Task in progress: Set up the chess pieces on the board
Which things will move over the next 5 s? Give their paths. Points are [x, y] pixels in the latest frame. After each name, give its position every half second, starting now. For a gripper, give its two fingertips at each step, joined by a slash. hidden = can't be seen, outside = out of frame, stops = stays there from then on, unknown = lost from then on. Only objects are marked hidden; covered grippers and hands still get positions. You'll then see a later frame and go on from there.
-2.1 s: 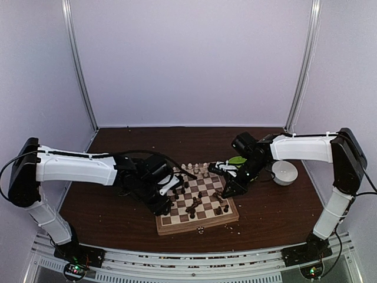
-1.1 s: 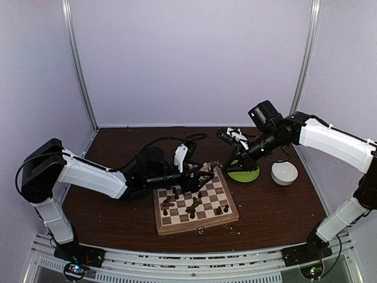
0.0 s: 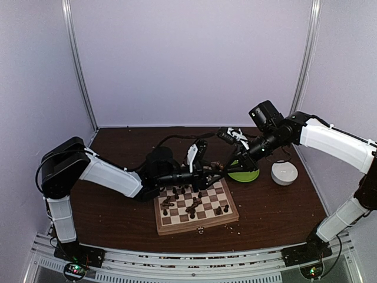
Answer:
dark brown chess piece: [217, 165] [217, 165] [226, 163] hidden hidden hidden hidden [222, 190] [222, 190] hidden hidden
left gripper: [224, 175]/[216, 166] [224, 174]/[218, 168] [206, 175]/[205, 172] [175, 166]/[175, 163] [163, 171]/[163, 168] [169, 175]/[170, 172] [176, 179]/[177, 176] [182, 183]/[184, 179] [193, 194]/[196, 190] [195, 201]/[199, 198] [194, 205]/[198, 201]
right gripper: [225, 171]/[223, 167] [225, 171]/[224, 167] [229, 172]/[227, 168] [230, 183]/[227, 179] [224, 194]/[221, 190] [227, 185]/[225, 181] [231, 177]/[228, 173] [234, 168]/[232, 165] [228, 173]/[226, 170] [216, 188]/[213, 185] [212, 196]/[208, 192]

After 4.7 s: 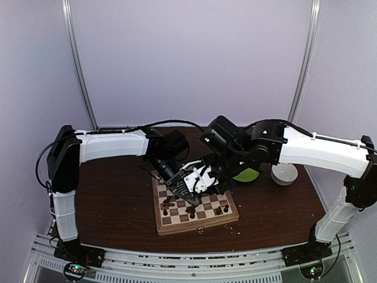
dark brown chess piece: [190, 209] [190, 209] [189, 209] [185, 213] [181, 216] [181, 216] hidden hidden hidden hidden hidden
left gripper: [196, 204]/[200, 200] [193, 206]/[197, 202] [190, 207]/[194, 203] [187, 191]/[192, 188] [180, 160]/[182, 157] [170, 198]/[180, 186] [173, 222]/[182, 212] [178, 231]/[186, 222] [180, 229]/[187, 221] [174, 222]/[181, 211] [179, 205]/[185, 196]
right gripper: [211, 194]/[207, 190] [213, 198]/[209, 194] [215, 201]/[210, 197] [222, 193]/[218, 188] [224, 185]/[221, 181] [229, 178]/[229, 170] [231, 175]/[232, 166] [231, 175]/[232, 166] [231, 175]/[232, 166] [232, 178]/[231, 169] [225, 181]/[223, 175]

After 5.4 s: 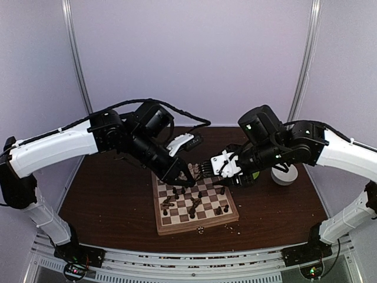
dark brown chess piece: [199, 176] hidden hidden hidden [217, 157] [217, 159] [217, 159] [217, 159] hidden hidden hidden
left gripper: [191, 186]/[195, 182] [189, 190]/[195, 184] [188, 191]/[196, 184] [188, 181]/[193, 173] [196, 156]/[189, 146] [216, 158]/[212, 150] [217, 158]/[215, 152] [219, 159]/[218, 154] [211, 176]/[212, 172] [204, 193]/[208, 190] [205, 205]/[210, 203]
right gripper: [216, 185]/[213, 182] [221, 197]/[216, 193] [221, 200]/[216, 195] [222, 193]/[218, 188] [217, 168]/[220, 162] [216, 168]/[217, 163] [216, 168]/[218, 162] [218, 168]/[220, 162] [233, 172]/[235, 163] [246, 175]/[249, 164] [247, 173]/[250, 163]

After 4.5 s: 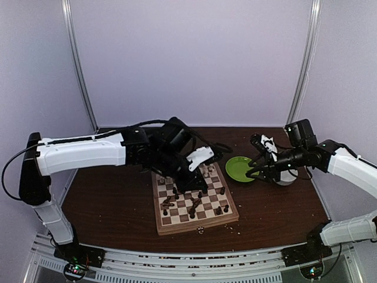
left gripper: [204, 192]/[207, 189] [205, 205]/[210, 202] [206, 212]/[211, 209] [207, 213]/[213, 210] [206, 212]/[213, 210] [204, 209]/[213, 207] [188, 198]/[197, 195] [190, 206]/[199, 202] [190, 209]/[199, 205] [189, 211]/[197, 206] [187, 209]/[194, 206]

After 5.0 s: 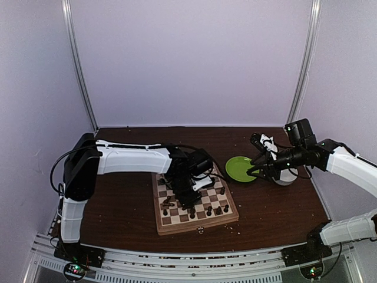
dark brown chess piece: hidden hidden hidden [192, 196] [196, 187] [198, 183] [199, 184] [198, 190] [198, 200] stops
left gripper: [187, 209]/[194, 206] [184, 210]/[191, 208] [182, 210]/[190, 206] [184, 202]/[190, 197] [189, 194]/[192, 189] [191, 191]/[194, 186] [192, 191]/[195, 187] [191, 194]/[194, 189] [188, 199]/[191, 193] [185, 201]/[189, 195] [183, 201]/[187, 195]
right gripper: [247, 173]/[250, 162] [246, 173]/[249, 163] [242, 170]/[245, 161] [226, 167]/[227, 162] [211, 174]/[210, 171] [203, 179]/[201, 177] [201, 181]/[198, 180] [202, 183]/[199, 182] [208, 185]/[205, 186] [219, 189]/[216, 188] [225, 199]/[221, 198]

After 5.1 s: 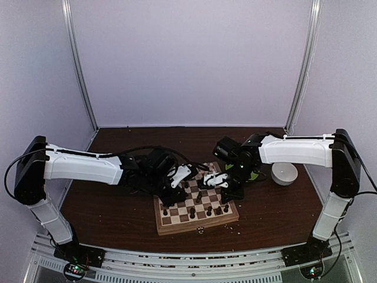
left gripper: [183, 201]/[187, 195] [182, 201]/[186, 195] [182, 199]/[186, 193] [187, 188]/[191, 184] [190, 185]/[194, 181] [188, 189]/[193, 185] [191, 186]/[195, 182] [200, 177]/[203, 173] [209, 169]/[211, 165] [214, 167]/[215, 164] [216, 167]/[217, 164]
right gripper: [225, 202]/[221, 201] [224, 203]/[221, 202] [224, 198]/[220, 197] [222, 190]/[218, 189] [217, 189]/[212, 187] [212, 194]/[208, 190] [213, 194]/[209, 190] [216, 185]/[213, 180] [218, 175]/[216, 171] stops

